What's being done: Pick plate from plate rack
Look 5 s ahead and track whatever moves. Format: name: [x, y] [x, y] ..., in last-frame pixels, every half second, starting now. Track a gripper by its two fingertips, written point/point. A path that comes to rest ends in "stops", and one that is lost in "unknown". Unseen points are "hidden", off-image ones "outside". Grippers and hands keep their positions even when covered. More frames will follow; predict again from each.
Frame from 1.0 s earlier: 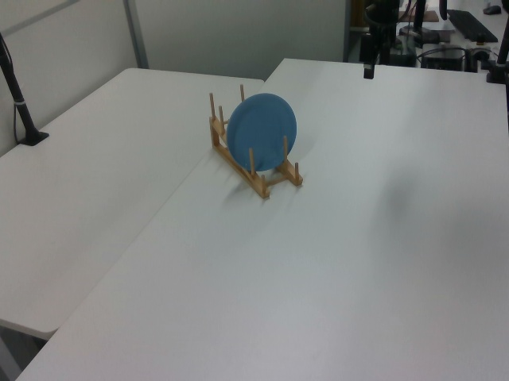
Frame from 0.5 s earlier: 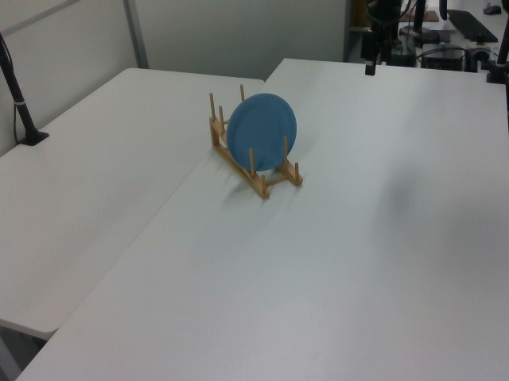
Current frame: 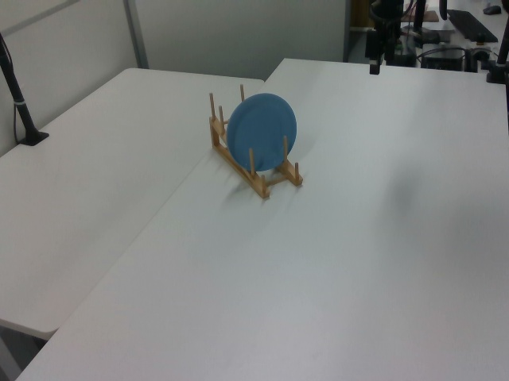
blue plate: [262, 132] [262, 132] [262, 132] [262, 132] [262, 131] [262, 127] [256, 124] [250, 116] [247, 94] [251, 79] [297, 101]
gripper: [388, 61]/[374, 74] [367, 58]/[353, 72] [314, 50]/[304, 70] [277, 62]/[270, 84] [266, 78]/[260, 101] [263, 81]/[261, 94] [262, 89]/[262, 91] [260, 83]/[260, 85] [260, 62]/[260, 65] [270, 46]/[269, 48] [315, 84]/[314, 85]

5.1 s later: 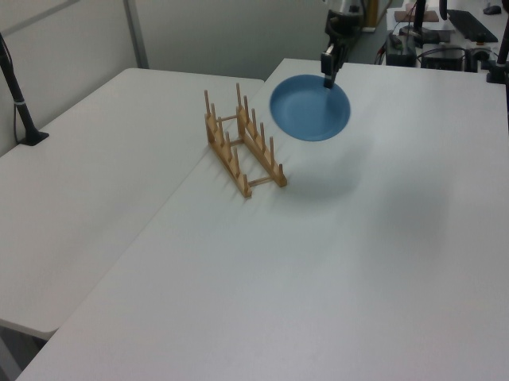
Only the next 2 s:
blue plate: [309, 107] [338, 130] [344, 147] [343, 153] [343, 153]
gripper: [327, 87]/[326, 88] [356, 110]/[355, 111] [356, 130]/[356, 131] [363, 123]/[356, 131] [362, 88]/[352, 101]

